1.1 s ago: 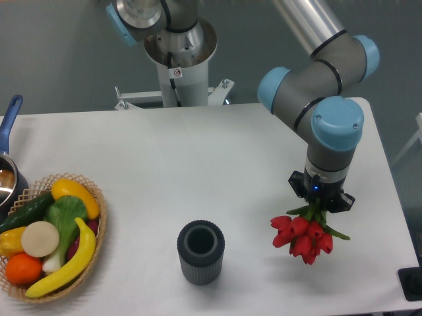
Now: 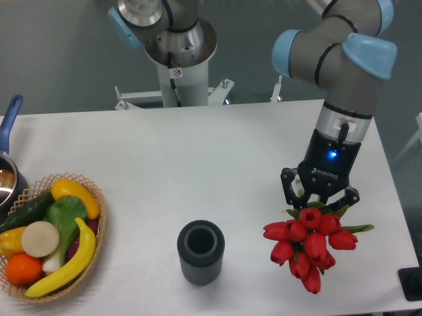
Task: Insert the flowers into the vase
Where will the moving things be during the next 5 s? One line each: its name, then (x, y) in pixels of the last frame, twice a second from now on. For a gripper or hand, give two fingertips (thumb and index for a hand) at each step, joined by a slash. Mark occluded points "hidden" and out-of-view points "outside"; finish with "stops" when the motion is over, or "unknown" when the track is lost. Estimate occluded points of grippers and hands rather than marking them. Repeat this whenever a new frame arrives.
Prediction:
bunch of red tulips: (311, 242) (287, 221) (262, 201) (226, 198) (204, 209) (200, 216) (199, 219) (197, 225) (197, 231) (200, 233) (206, 235)
gripper: (305, 227)/(305, 227) (283, 229)/(282, 228) (247, 214)/(243, 211) (211, 214)/(206, 210) (199, 228)/(194, 222) (192, 235)/(187, 230) (196, 235)/(192, 230) (193, 236)/(187, 229) (197, 244)/(190, 236) (203, 249)/(187, 230) (227, 248)/(199, 219)

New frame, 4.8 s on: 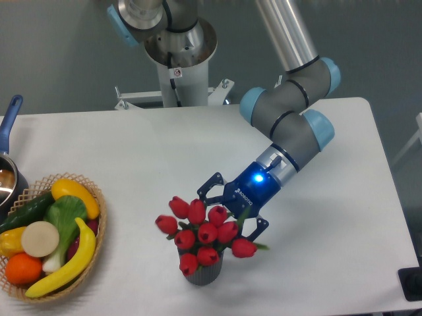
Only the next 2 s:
bunch of red tulips: (205, 235) (209, 236) (210, 236) (183, 206) (149, 168)
dark grey ribbed vase: (200, 253) (200, 253) (200, 253) (179, 229) (151, 199)
human hand: outside outside (170, 314)/(206, 302) (155, 274)/(192, 262) (136, 223)/(172, 211)
gripper: (219, 249)/(193, 221) (242, 246)/(211, 216) (282, 230)/(245, 203) (335, 212)/(294, 193) (356, 199)/(319, 184)

